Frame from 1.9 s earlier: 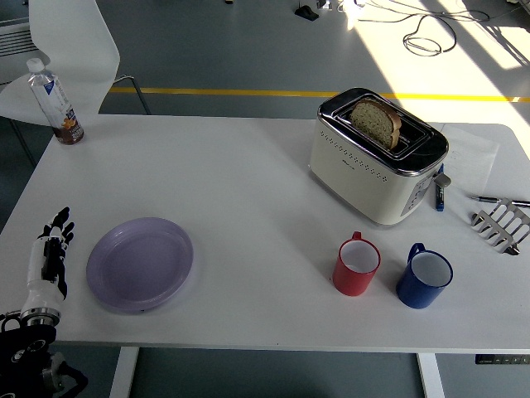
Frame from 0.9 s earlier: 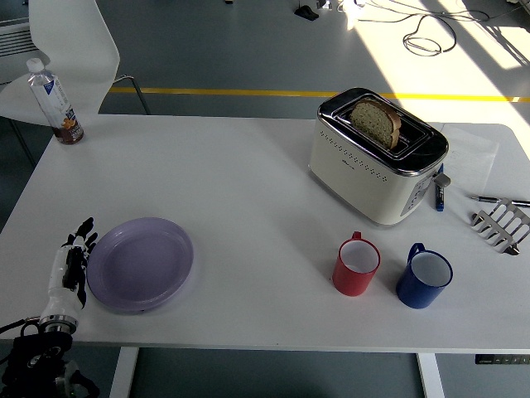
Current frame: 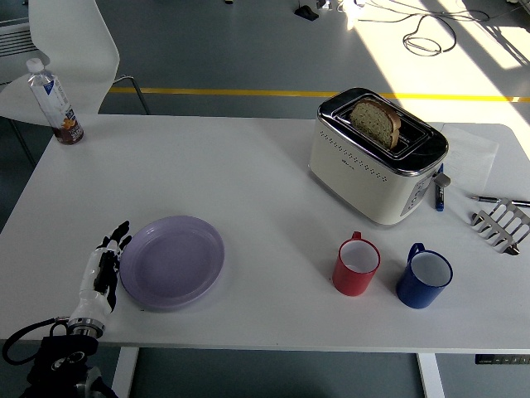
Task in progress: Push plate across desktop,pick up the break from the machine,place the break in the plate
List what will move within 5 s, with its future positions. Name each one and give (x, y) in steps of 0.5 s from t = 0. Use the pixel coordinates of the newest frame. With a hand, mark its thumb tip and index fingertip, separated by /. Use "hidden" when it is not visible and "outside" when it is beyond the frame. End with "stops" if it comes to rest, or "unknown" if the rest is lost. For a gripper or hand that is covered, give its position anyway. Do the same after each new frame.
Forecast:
purple plate: (171, 262) (191, 265) (209, 269) (228, 277) (238, 281) stops
left robot hand: (113, 241)/(128, 222) (129, 239)/(146, 219) (144, 240)/(162, 221) (159, 240)/(181, 221) (174, 239)/(200, 221) (171, 232)/(200, 214) (118, 208)/(142, 187) (62, 190)/(82, 178) (57, 194)/(77, 182) (57, 189)/(76, 178) (58, 190)/(78, 178)
right robot hand: outside outside outside outside outside outside outside (475, 96)/(483, 74) (391, 95)/(402, 53) (370, 104)/(372, 64) (363, 115)/(371, 82)

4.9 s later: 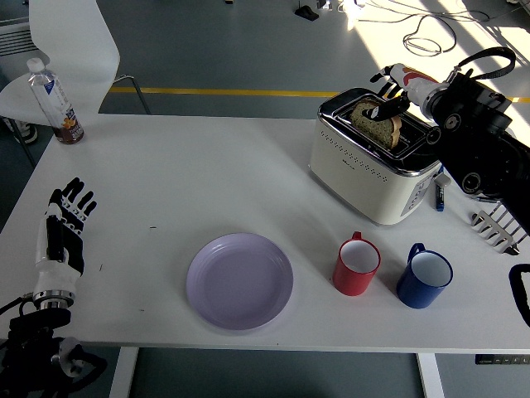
slice of bread: (373, 133) (373, 133) (374, 134) (373, 133) (376, 100) (352, 73) (285, 152) (249, 261) (244, 266) (248, 268) (253, 269)
left robot hand: (58, 190)/(77, 178) (60, 189)/(80, 178) (61, 190)/(82, 178) (61, 190)/(82, 178) (59, 190)/(80, 179) (58, 191)/(78, 180) (57, 193)/(77, 183) (55, 197)/(75, 186) (59, 200)/(79, 189) (58, 200)/(77, 189) (55, 198)/(75, 187)
right robot hand: (364, 113)/(371, 80) (360, 125)/(369, 94) (365, 125)/(373, 98) (368, 123)/(375, 101) (372, 86)/(377, 67) (348, 55)/(352, 38) (280, 131)/(282, 113) (242, 237)/(243, 220) (241, 243)/(244, 227) (247, 246)/(250, 230) (251, 243)/(244, 218)

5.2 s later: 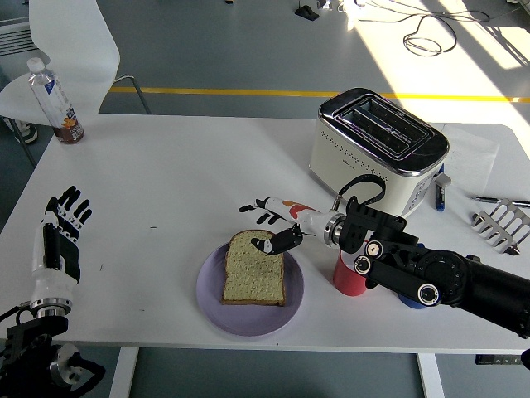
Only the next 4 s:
right robot hand: (252, 240)/(239, 210) (242, 210)/(231, 167) (284, 131)/(282, 85) (452, 84)/(472, 49) (510, 163)/(519, 145) (506, 197)/(514, 155) (505, 207)/(512, 159) stops

